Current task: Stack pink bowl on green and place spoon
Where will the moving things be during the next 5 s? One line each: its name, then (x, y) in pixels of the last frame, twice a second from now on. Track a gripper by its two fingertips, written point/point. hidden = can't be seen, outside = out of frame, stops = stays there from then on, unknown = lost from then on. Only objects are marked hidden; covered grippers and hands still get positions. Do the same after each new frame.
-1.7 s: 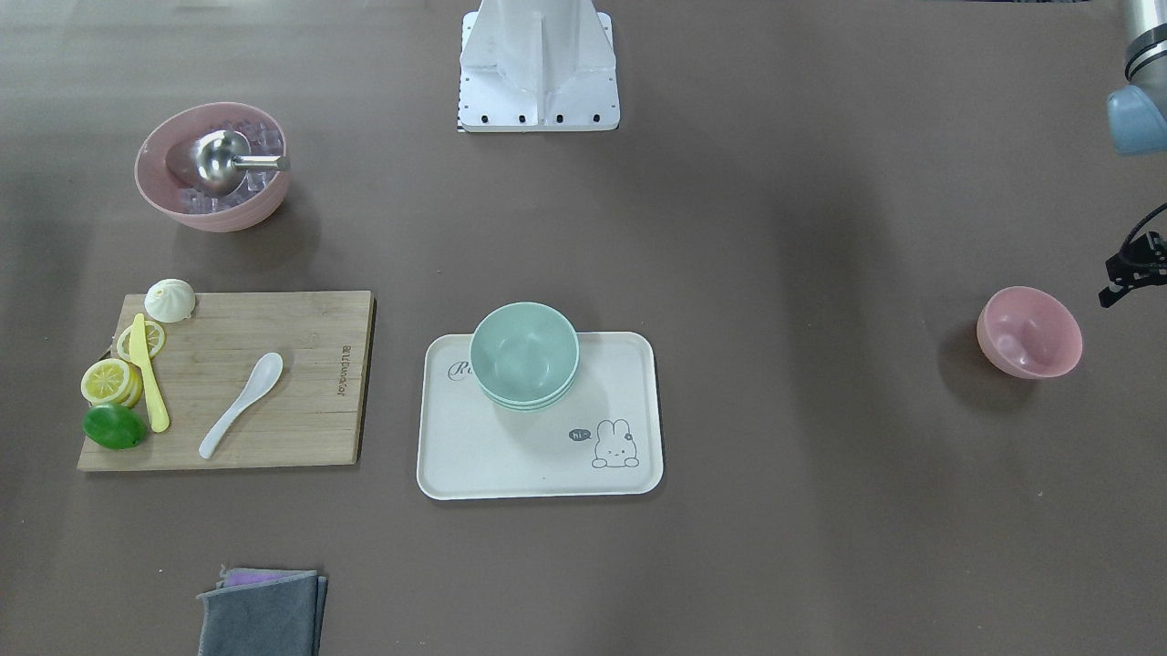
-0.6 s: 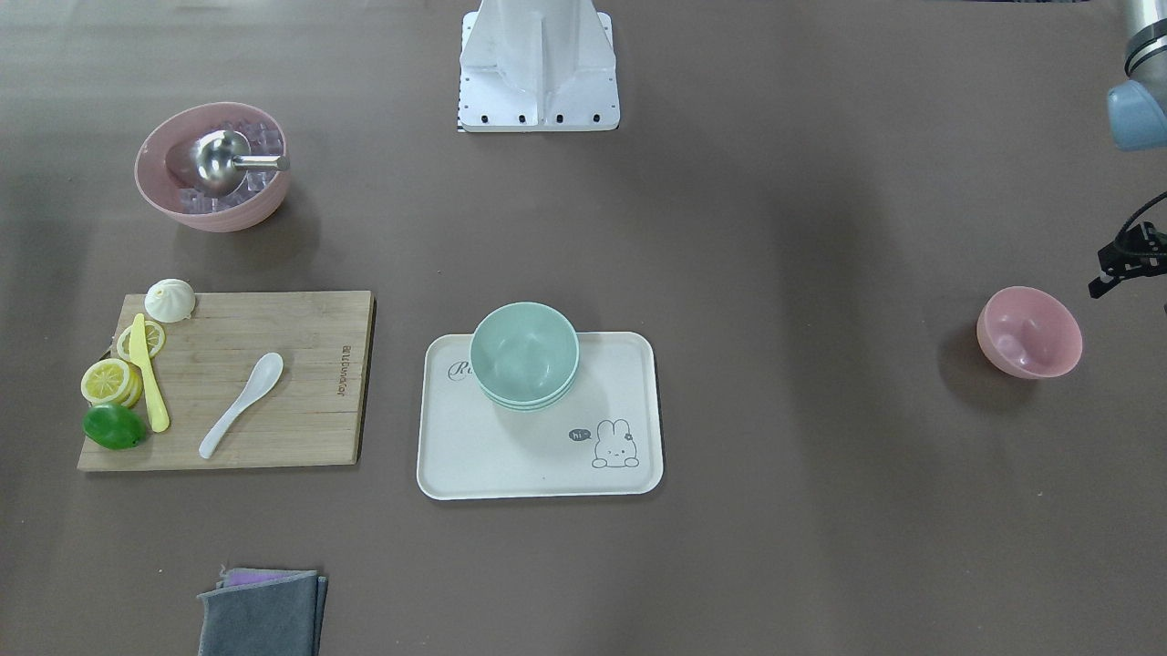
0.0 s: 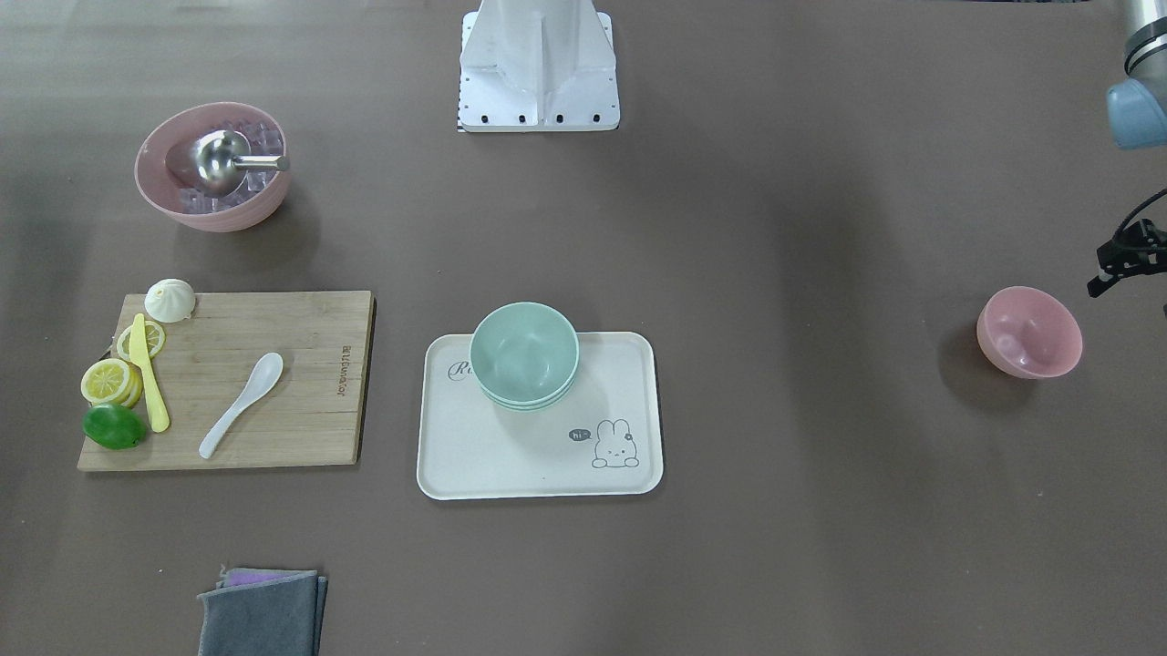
small pink bowl: (1030, 332) (1030, 332) (1030, 332) (1030, 332) (1030, 332) (1025, 331) (1020, 330) (901, 339) (748, 351) (635, 352) (557, 343)
robot's left gripper: (1165, 315)/(1095, 293) (1164, 316)/(1093, 293) (1162, 316)/(1092, 294) (1162, 316)/(1092, 295) (1141, 330)/(1074, 309) (1108, 338)/(1047, 317) (1082, 339)/(1037, 325) (1020, 363)/(1017, 362) (827, 373)/(824, 372) (648, 352)/(644, 352) (592, 344)/(589, 344)
robot's right gripper: outside outside outside outside outside outside outside outside outside (143, 355)/(70, 360) (227, 363)/(160, 364)

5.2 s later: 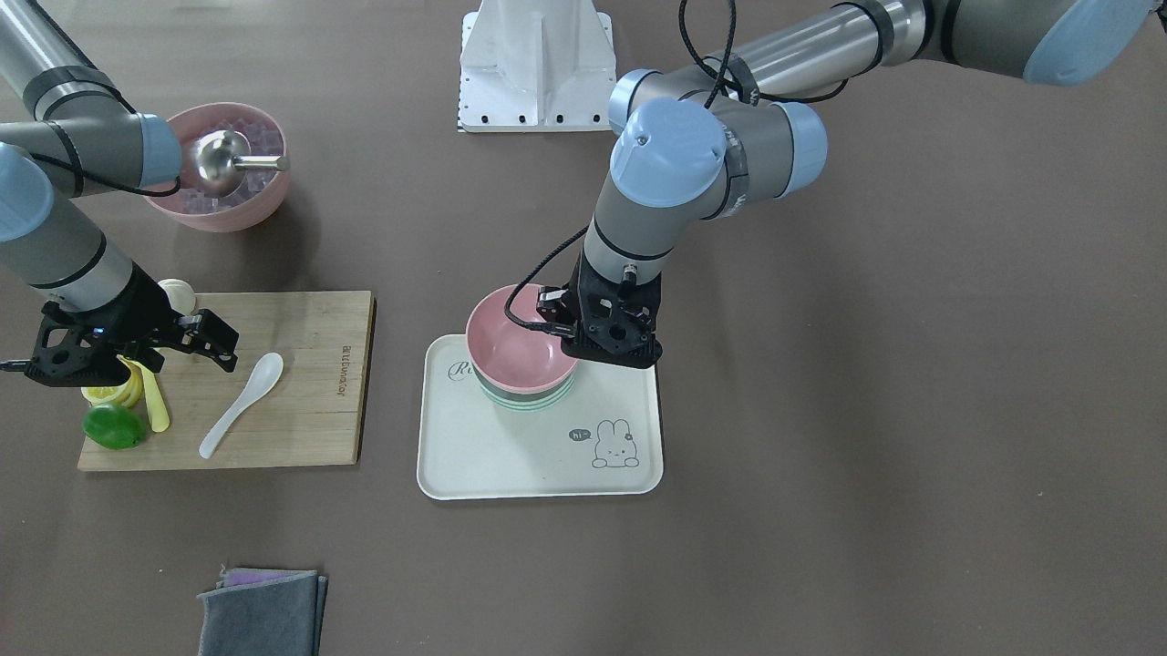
white spoon: (244, 399) (244, 399) (245, 399) (245, 399) (246, 399) (345, 382) (467, 355) (496, 355) stops
robot's left gripper: (584, 347)/(580, 346) (579, 347)/(575, 347) (583, 351)/(573, 349) (613, 356)/(549, 343) (616, 356)/(551, 342) (629, 346)/(564, 331) (693, 336)/(628, 317) (715, 341)/(648, 322) (860, 360)/(792, 338) (1018, 328)/(951, 308) (1069, 314)/(1002, 300)
robot's right gripper: (234, 370)/(167, 370) (250, 392)/(184, 387) (265, 418)/(204, 404) (259, 423)/(215, 411) (243, 419)/(238, 417) (320, 414)/(316, 413) (467, 375)/(462, 373) (442, 362)/(406, 350) (119, 383)/(49, 377) outside outside

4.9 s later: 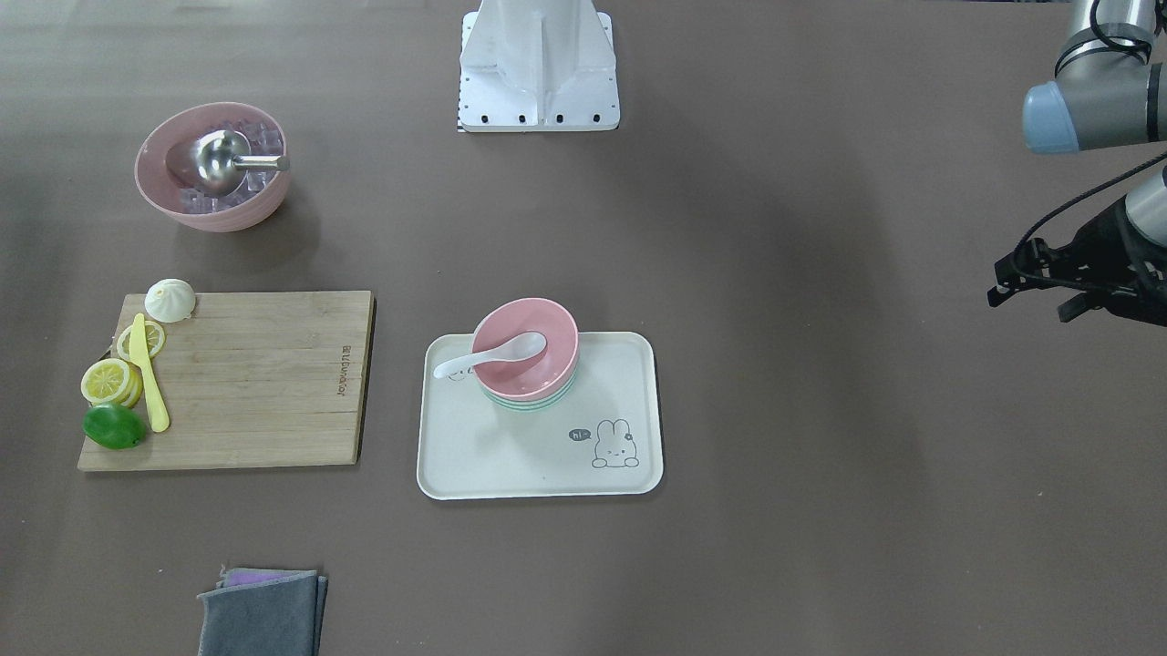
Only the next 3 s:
robot's left gripper: (1061, 316)/(994, 301) (1126, 315)/(1056, 297) stops

